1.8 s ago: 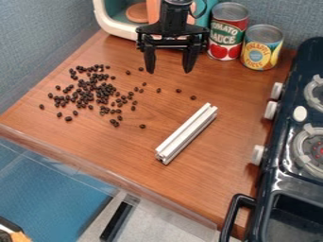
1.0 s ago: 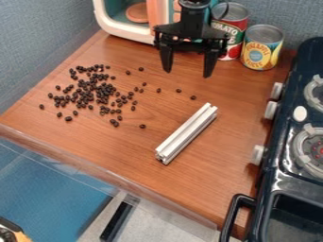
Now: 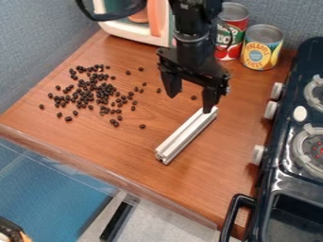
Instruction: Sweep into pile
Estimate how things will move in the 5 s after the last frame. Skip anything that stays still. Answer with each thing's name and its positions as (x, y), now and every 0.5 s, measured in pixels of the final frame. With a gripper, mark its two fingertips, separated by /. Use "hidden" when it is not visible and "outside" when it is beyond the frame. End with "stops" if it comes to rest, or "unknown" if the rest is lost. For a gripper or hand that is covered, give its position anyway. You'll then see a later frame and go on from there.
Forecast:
silver aluminum bar: (187, 133) (187, 133) (187, 133) (187, 133) (185, 133) (181, 130) (173, 107) (130, 90) (100, 77) (75, 73) (60, 75)
black robot gripper: (172, 97)/(207, 113) (172, 105)/(204, 123) (169, 114)/(200, 134) (167, 123)/(193, 141) (169, 130)/(187, 143) (168, 130)/(183, 141) (163, 105)/(178, 114) (118, 89)/(133, 97) (88, 77)/(103, 84) (63, 74)/(77, 81) (47, 76)/(62, 84)

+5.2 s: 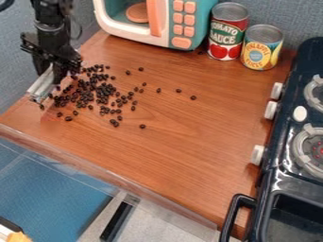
silver aluminum bar: (55, 76) (59, 80) (54, 80) (50, 80) (50, 82) (56, 84) (65, 88) (70, 91) (80, 95) (103, 104) (122, 109)
black beans: (97, 93) (97, 93) (97, 93) (97, 93) (97, 93) (97, 94) (98, 94) (99, 95) (104, 98) (117, 104) (133, 109)
black robot gripper: (42, 77)/(57, 84) (46, 78)/(61, 86) (41, 78)/(56, 87) (35, 78)/(50, 87) (36, 80)/(50, 90) (43, 84)/(57, 93) (52, 89)/(67, 97) (57, 92)/(72, 100) (67, 96)/(83, 104) (91, 105)/(106, 113) (109, 110)/(125, 117)

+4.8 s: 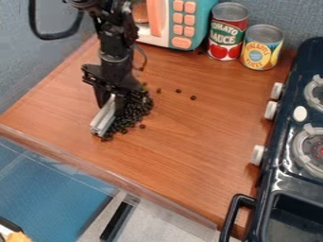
silver aluminum bar: (116, 107) (128, 108) (128, 93) (127, 78) (113, 63) (84, 50) (68, 40) (70, 54) (72, 60) (74, 62) (77, 64)
black beans: (127, 107) (140, 112) (148, 113) (155, 115) (159, 116) stops
black robot gripper: (102, 108)/(118, 115) (116, 110)/(133, 116) (116, 96)/(134, 101) (116, 81)/(135, 86) (102, 66)/(121, 71) (71, 51)/(88, 59) (55, 41)/(70, 51) (57, 56)/(71, 64) (58, 61)/(72, 70) (60, 63)/(74, 72) (64, 64)/(77, 74)

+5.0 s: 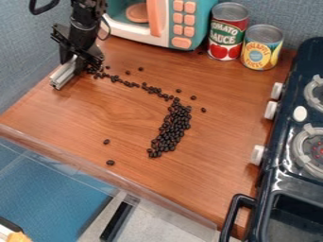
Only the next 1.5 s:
silver aluminum bar: (77, 64) (107, 71) (126, 75) (150, 84)
black beans: (159, 116) (162, 117) (165, 118) (169, 120)
black robot gripper: (64, 64)/(77, 74) (95, 70)/(108, 82) (114, 73)/(127, 85) (138, 81)/(151, 93)

